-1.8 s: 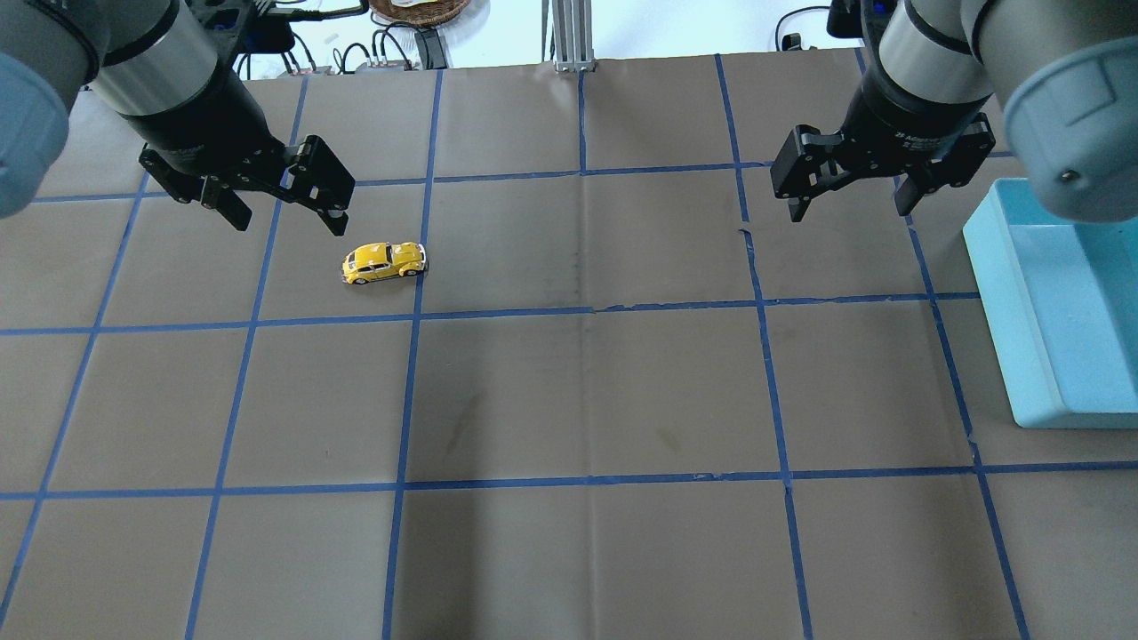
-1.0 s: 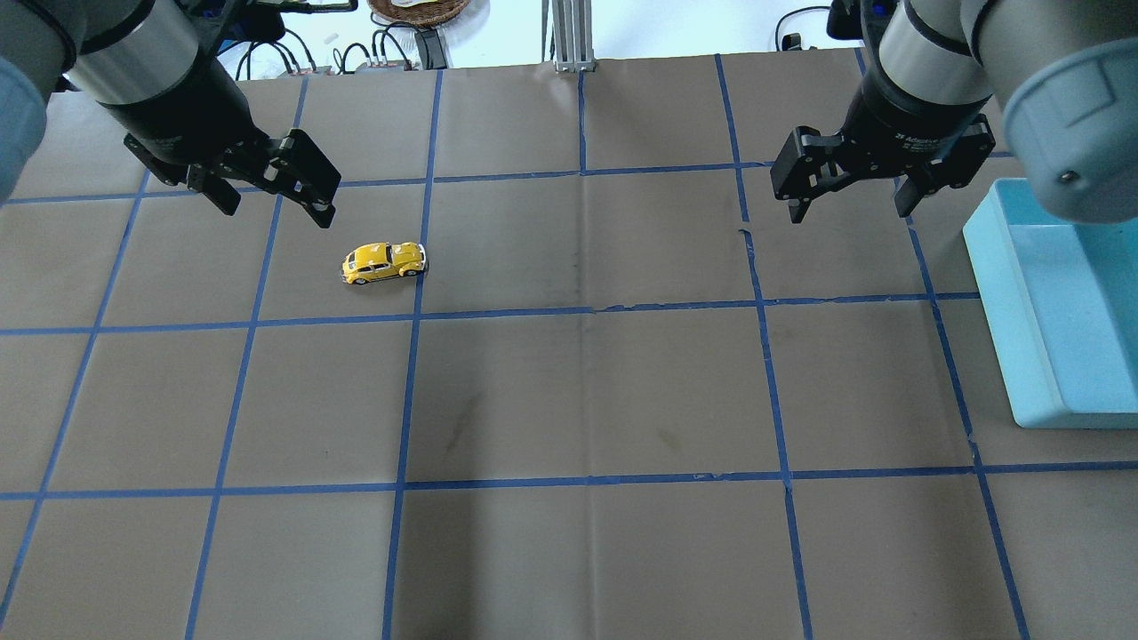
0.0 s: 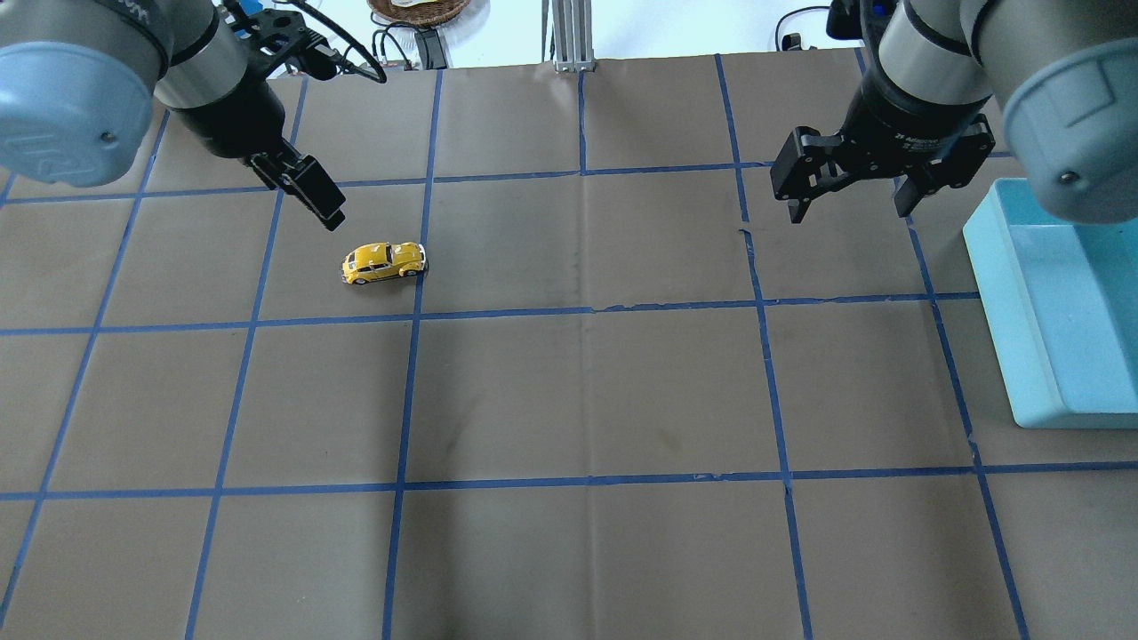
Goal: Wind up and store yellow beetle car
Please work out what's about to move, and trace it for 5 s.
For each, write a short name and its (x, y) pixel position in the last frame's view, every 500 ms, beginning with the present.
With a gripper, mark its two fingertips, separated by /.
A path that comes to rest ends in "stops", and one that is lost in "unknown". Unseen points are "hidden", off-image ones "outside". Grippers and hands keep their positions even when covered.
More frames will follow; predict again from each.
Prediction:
yellow beetle toy car: (384, 263) (384, 263) (384, 263) (384, 263) (384, 263) (384, 263) (384, 263) (383, 282) (384, 296) (377, 299) (365, 300)
robot's left gripper: (280, 185)/(335, 222) (339, 184)/(358, 227) (365, 230)/(364, 273) (362, 221)/(359, 267) (369, 237)/(366, 283) (369, 247)/(367, 286) (368, 248)/(365, 272) (370, 270)/(365, 294) (370, 285)/(364, 310) (369, 284)/(364, 309) (355, 285)/(350, 310)

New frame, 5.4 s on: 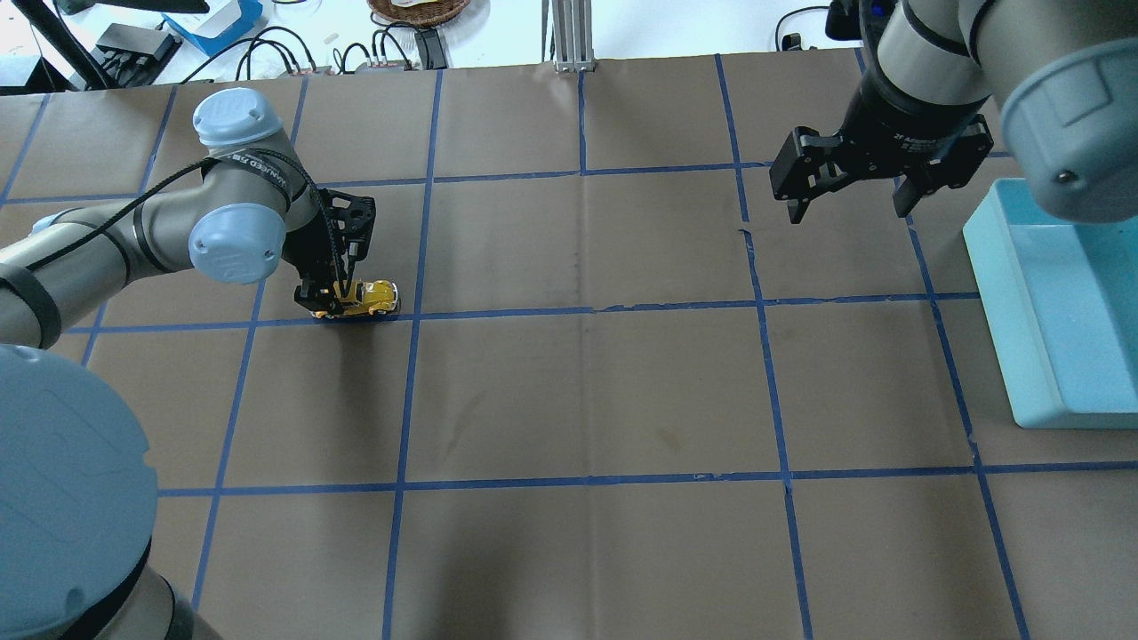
yellow beetle toy car: (356, 300) (345, 300) (331, 300) (316, 304) (304, 307) (293, 309) (283, 310) (274, 311) (286, 309) (301, 307) (343, 302)
robot's left gripper: (342, 288)/(336, 312) (329, 287)/(324, 311) (316, 287)/(311, 312) (303, 293)/(297, 318) (291, 297)/(285, 322) (281, 299)/(275, 323) (273, 299)/(267, 323) (261, 302)/(255, 327) (247, 292)/(238, 325) (236, 263)/(226, 314) (231, 229)/(240, 282)

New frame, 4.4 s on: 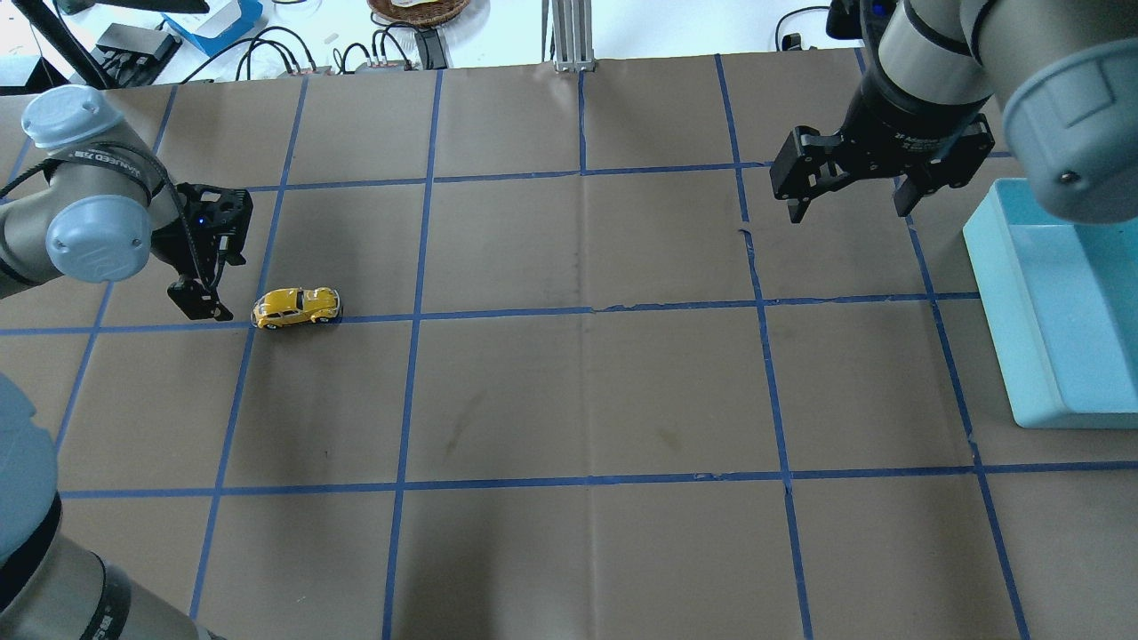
yellow beetle toy car: (297, 308) (339, 302) (378, 297) (414, 292) (449, 287) (456, 286) stops
robot's left gripper: (237, 266)/(226, 317) (231, 232)/(237, 286) (262, 207)/(297, 249) (291, 224)/(352, 244) (253, 251)/(338, 244) (255, 253)/(350, 237) (263, 261)/(356, 250) (258, 260)/(351, 253) (248, 260)/(341, 255) (213, 257)/(307, 258) (200, 254)/(293, 257)
robot's right gripper: (797, 214)/(895, 208) (797, 214)/(895, 209) (797, 214)/(895, 209) (797, 213)/(895, 209) (798, 209)/(895, 204) (796, 211)/(893, 202) (744, 227)/(834, 214) (655, 214)/(740, 217) (621, 223)/(696, 244) (629, 234)/(702, 258) (619, 231)/(656, 288)

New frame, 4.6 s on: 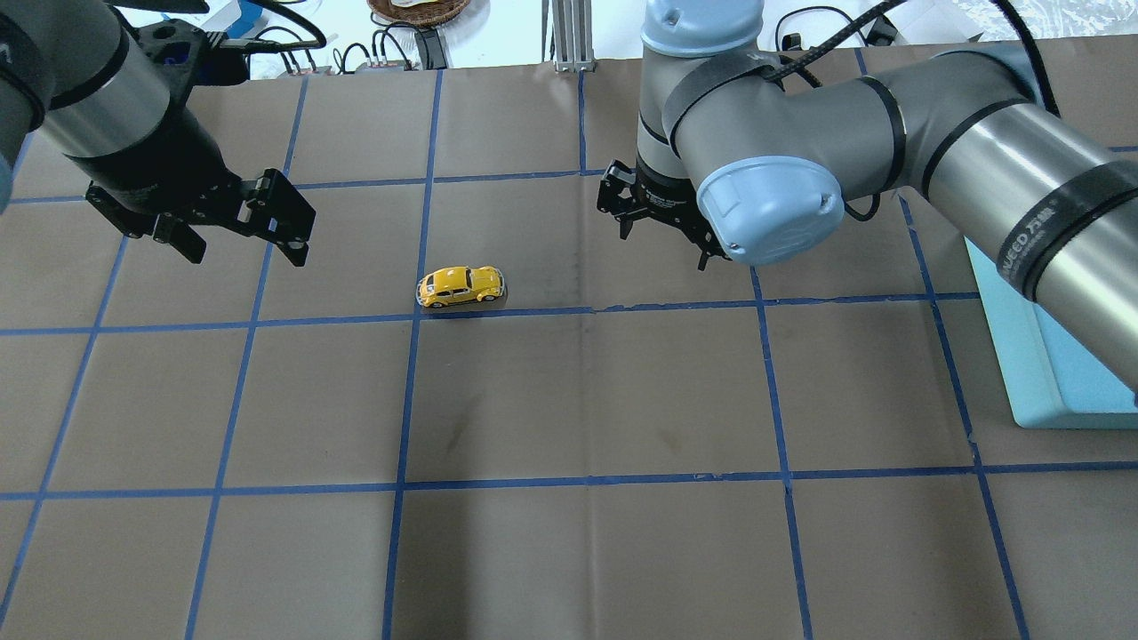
robot's right gripper: (631, 234)/(701, 262) (609, 228)/(638, 287) (537, 232)/(540, 289) (507, 241)/(505, 292) (497, 247)/(494, 296) (496, 253)/(493, 302) (492, 260)/(490, 308) (487, 259)/(486, 307) (481, 271)/(481, 315) (479, 280)/(479, 307) (477, 257)/(482, 285)

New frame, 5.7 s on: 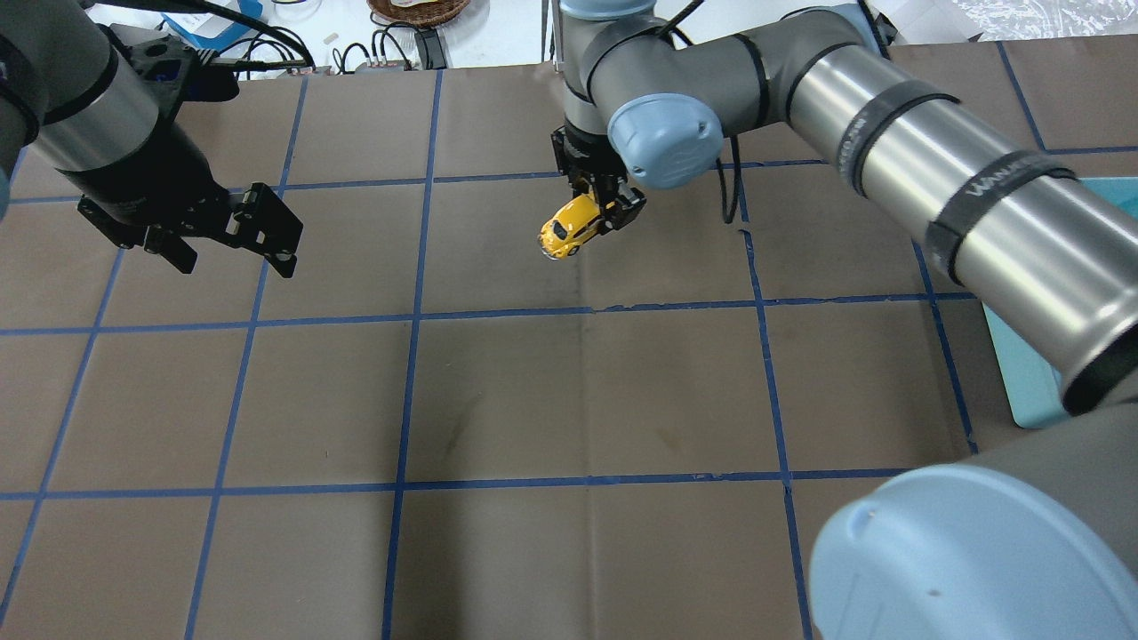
yellow beetle toy car: (576, 222) (768, 211) (967, 240) (1050, 268) (1099, 294) (1129, 317) (1111, 327) (1100, 330) (1094, 328) stops
robot's left gripper: (198, 266)/(289, 269) (202, 266)/(293, 269) (214, 264)/(302, 266) (220, 265)/(308, 268) (218, 266)/(307, 269) (218, 265)/(307, 269) (219, 263)/(310, 268) (243, 262)/(333, 268) stops
robot's right gripper: (589, 203)/(612, 228) (759, 192)/(795, 210) (945, 220)/(992, 230) (1091, 254)/outside outside (1114, 297)/outside (1083, 312)/(1124, 315) (1077, 314)/(1118, 316) (1078, 307)/(1125, 310) (1079, 292)/outside (1113, 233)/outside

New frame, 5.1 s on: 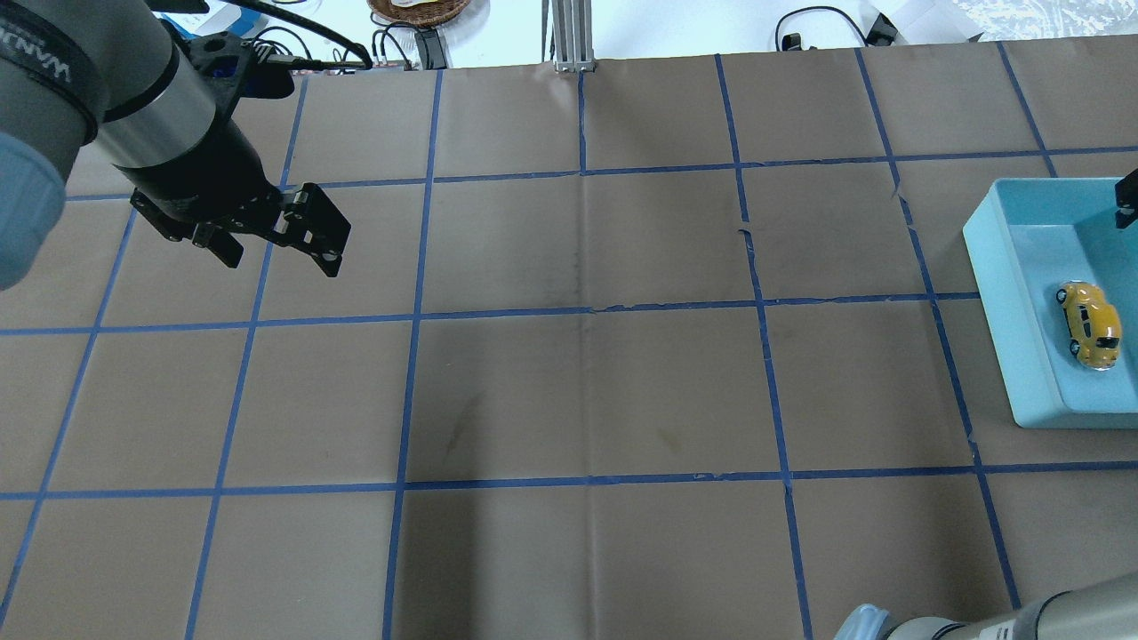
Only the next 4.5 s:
robot's right gripper: (1127, 220)/outside (1110, 160)/outside (977, 120)/(1078, 148) (798, 150)/(896, 176) (755, 161)/(857, 180) (764, 149)/(866, 160) (820, 148)/(921, 138) (814, 154)/(913, 143) (791, 164)/(888, 160) (794, 163)/(891, 160)

